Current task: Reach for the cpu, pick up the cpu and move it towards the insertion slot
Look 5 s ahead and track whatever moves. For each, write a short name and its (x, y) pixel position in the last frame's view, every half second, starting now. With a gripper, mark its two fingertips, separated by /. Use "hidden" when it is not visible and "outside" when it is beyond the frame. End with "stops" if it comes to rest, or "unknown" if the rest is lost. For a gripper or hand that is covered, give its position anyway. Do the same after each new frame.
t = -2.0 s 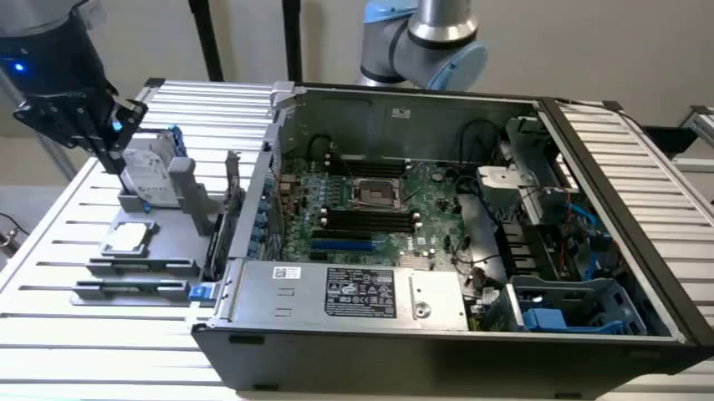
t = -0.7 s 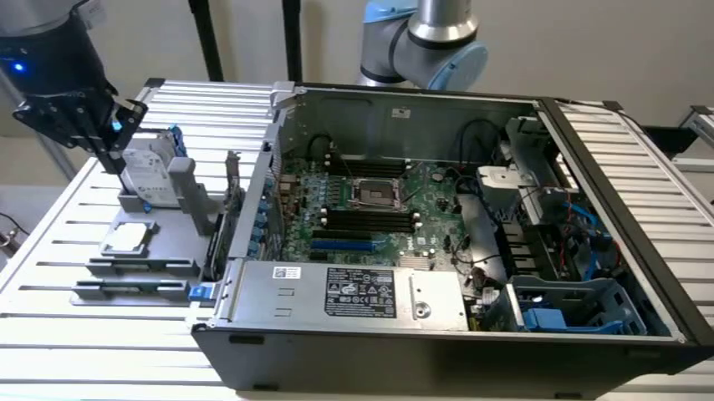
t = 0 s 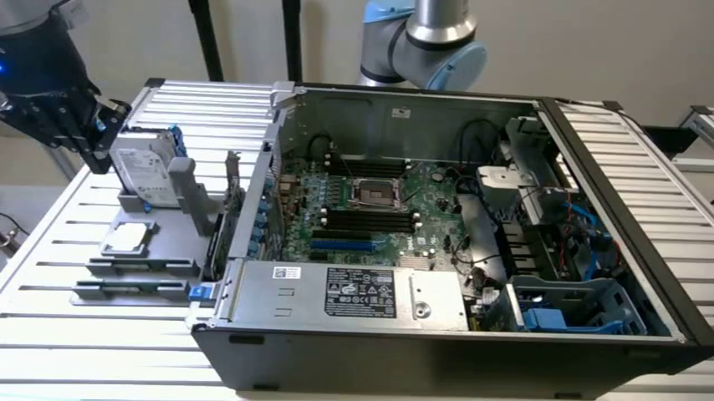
gripper: (113, 175)/(113, 175) (101, 175)/(100, 175) (98, 175)/(97, 175) (95, 174)/(94, 174) (100, 175)/(87, 174) (109, 174)/(78, 173) (117, 176)/(71, 173) (120, 180)/(73, 178) (122, 185)/(76, 183) (125, 189)/(79, 187) (127, 193)/(82, 191)

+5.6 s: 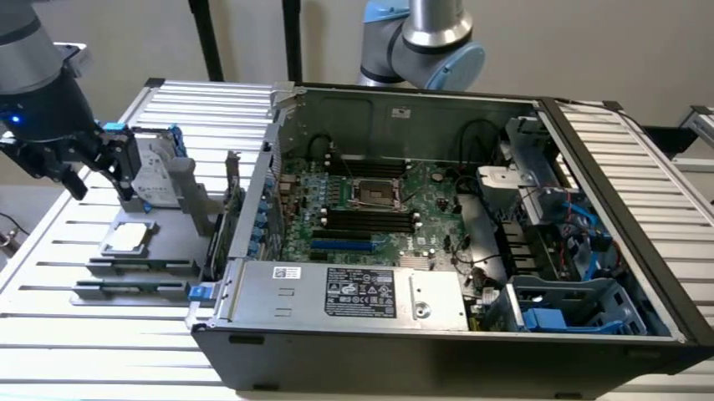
gripper: (129, 198)/(85, 196) (131, 203)/(88, 201) (133, 206)/(90, 205) (135, 210)/(92, 209) (134, 214)/(93, 212) (136, 218)/(94, 216) (137, 221)/(97, 220) (139, 225)/(99, 223) (140, 228)/(101, 226) (143, 229)/(100, 228) (145, 232)/(101, 230)

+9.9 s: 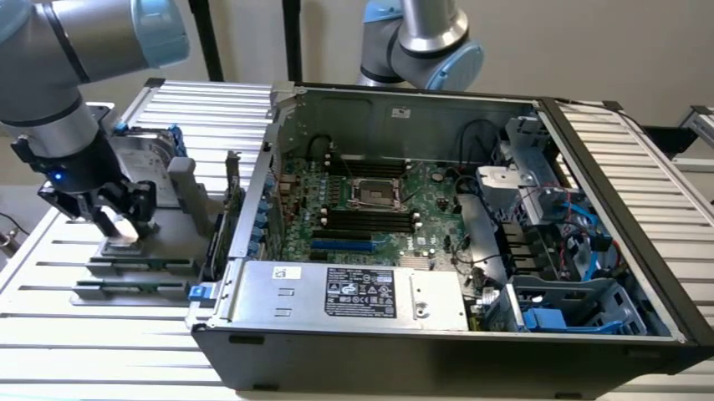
square silver CPU: (126, 231) (121, 222) (116, 214) (115, 203) (114, 192) (116, 180) (126, 168) (141, 158) (157, 149) (176, 144) (194, 139)
gripper: (140, 232)/(109, 231) (137, 225)/(105, 224) (134, 217)/(100, 215) (132, 207)/(98, 206) (134, 198)/(98, 196) (140, 188)/(103, 186) (152, 177)/(115, 175) (167, 168)/(128, 165) (184, 162)/(146, 159) (203, 156)/(165, 154) (222, 152)/(184, 149)

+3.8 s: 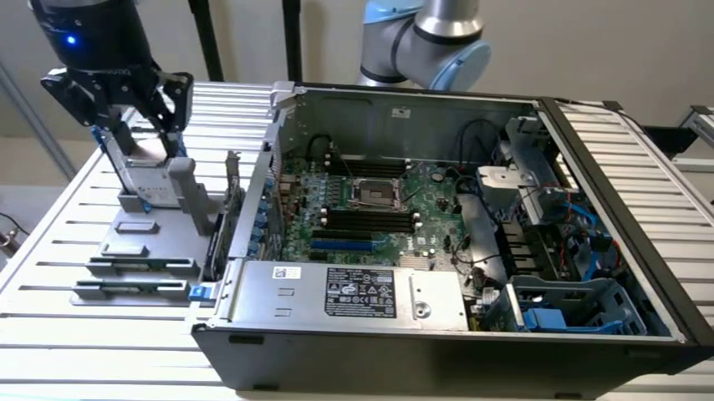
square silver CPU: (150, 151) (168, 146) (187, 141) (206, 136) (224, 131) (244, 131) (264, 131) (283, 130) (303, 131) (322, 131) (340, 130)
gripper: (177, 164)/(139, 161) (195, 159)/(157, 156) (214, 154)/(176, 151) (233, 149)/(195, 146) (252, 147)/(214, 144) (271, 146)/(233, 143) (289, 146)/(252, 143) (308, 147)/(271, 144) (326, 148)/(290, 145) (344, 149)/(308, 146) (361, 149)/(326, 146)

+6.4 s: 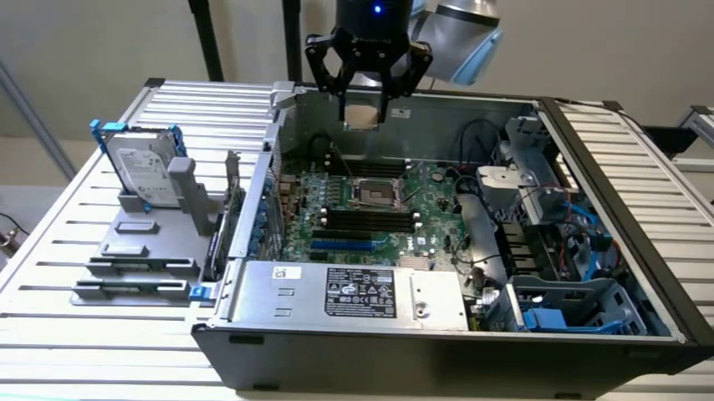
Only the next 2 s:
square silver CPU: (361, 117) (370, 118) (380, 119) stops
gripper: (379, 134)/(346, 132) (386, 133)/(354, 130) (396, 135)/(364, 132) stops

